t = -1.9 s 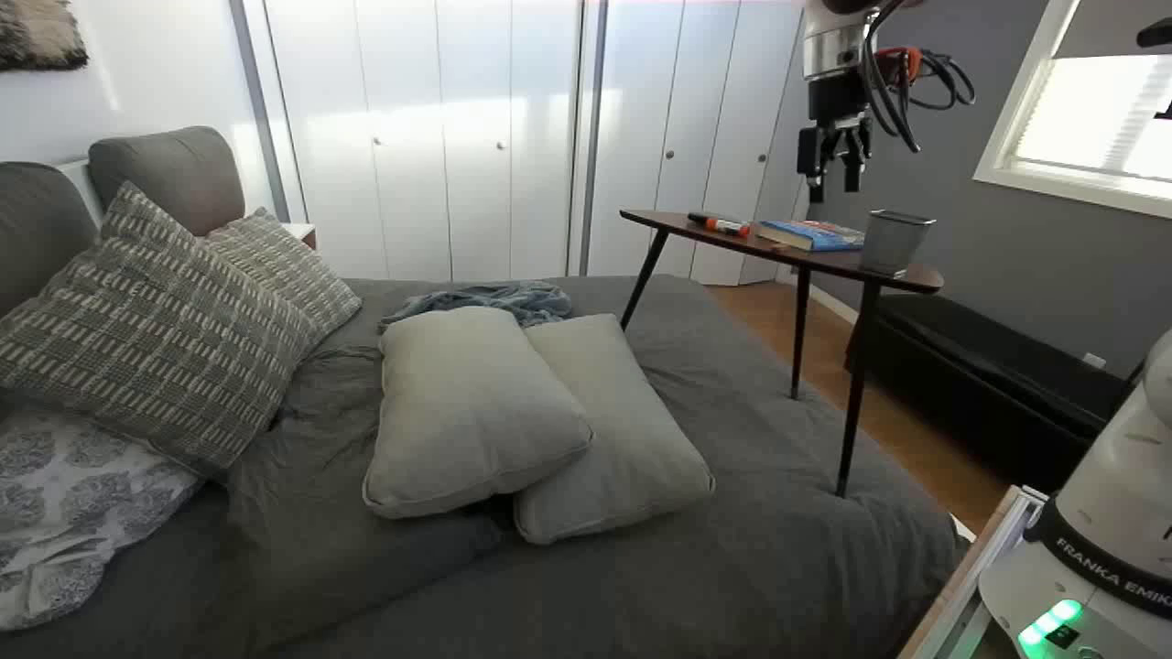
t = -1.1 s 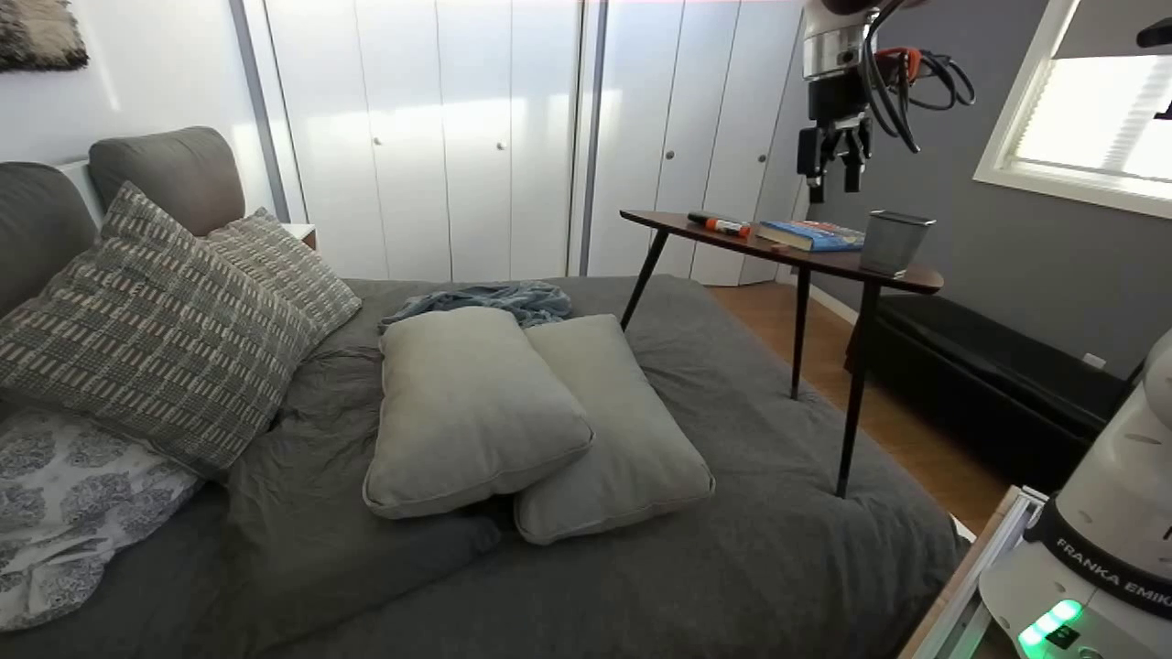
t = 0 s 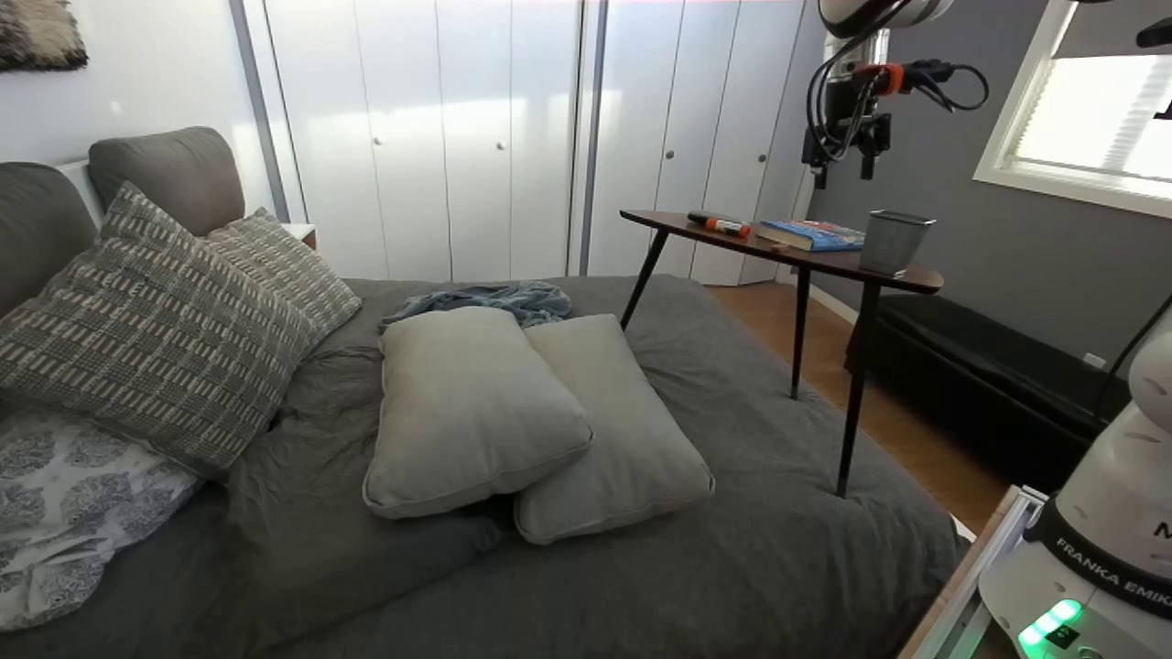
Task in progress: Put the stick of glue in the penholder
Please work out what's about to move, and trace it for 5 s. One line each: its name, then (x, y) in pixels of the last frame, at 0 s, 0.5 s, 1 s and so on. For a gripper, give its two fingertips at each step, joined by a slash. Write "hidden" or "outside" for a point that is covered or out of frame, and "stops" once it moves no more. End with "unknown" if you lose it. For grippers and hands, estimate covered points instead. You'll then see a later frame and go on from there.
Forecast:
gripper: (867, 179)/(824, 188) (867, 164)/(834, 175) (867, 165)/(834, 176) (847, 154)/(818, 168) (809, 157)/(786, 169) (803, 167)/(780, 176) (784, 198)/(759, 203) (772, 226)/(745, 228) (761, 228)/(737, 227) (751, 232)/(730, 231) (744, 237)/(734, 236)

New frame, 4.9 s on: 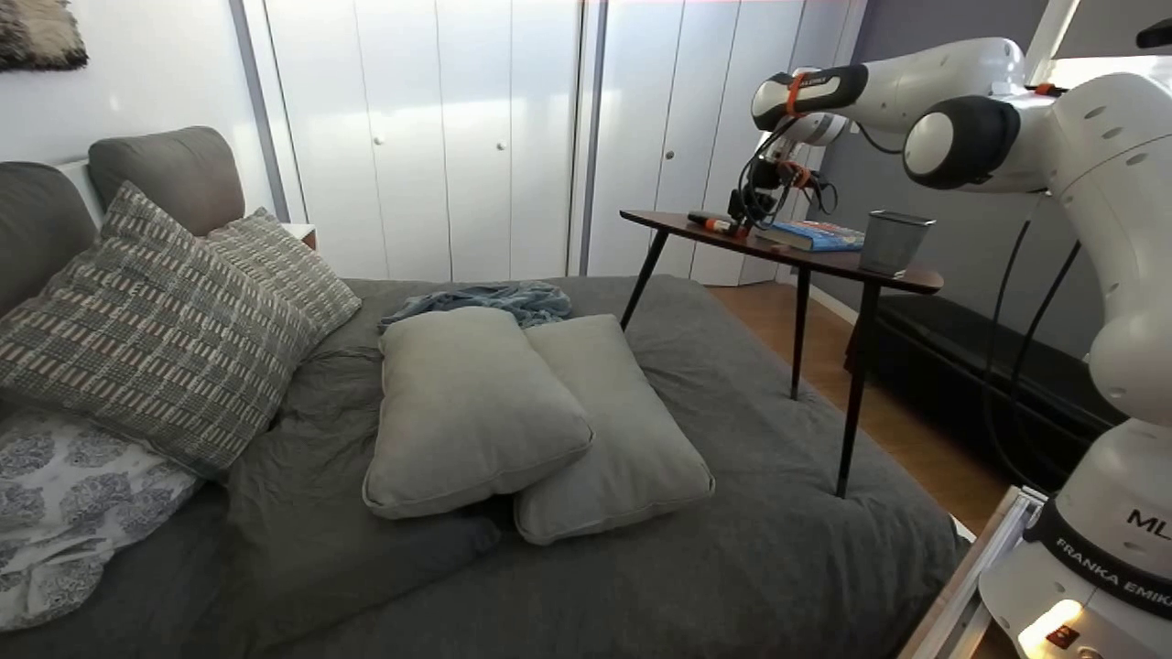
orange and white glue stick: (727, 227) (726, 217) (731, 181) (738, 159) (757, 169) (792, 185) (837, 201) (856, 201) (874, 192) (913, 188) (932, 200)
gripper: (745, 236)/(733, 235) (741, 225)/(734, 225) (750, 182)/(743, 183) (757, 163)/(750, 165) (779, 171)/(773, 175) (820, 181)/(811, 187) (880, 207)/(866, 214) (877, 209)/(864, 215) (886, 188)/(870, 195) (928, 188)/(910, 195) (944, 198)/(925, 205)

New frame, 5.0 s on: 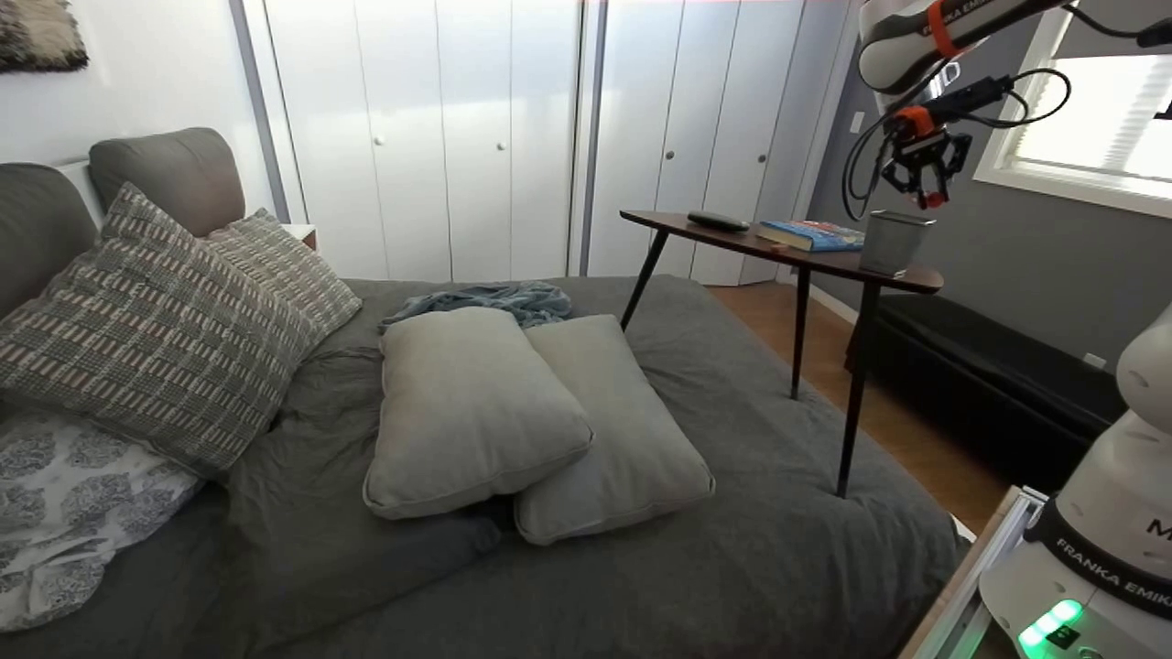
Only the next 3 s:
orange and white glue stick: (932, 200) (918, 195) (907, 192) (905, 193) (909, 195) (910, 206) (892, 242)
gripper: (944, 198)/(925, 205) (936, 196)/(918, 203) (915, 190)/(899, 197) (917, 192)/(900, 200) (923, 195)/(906, 203) (928, 196)/(911, 204) (937, 188)/(897, 204)

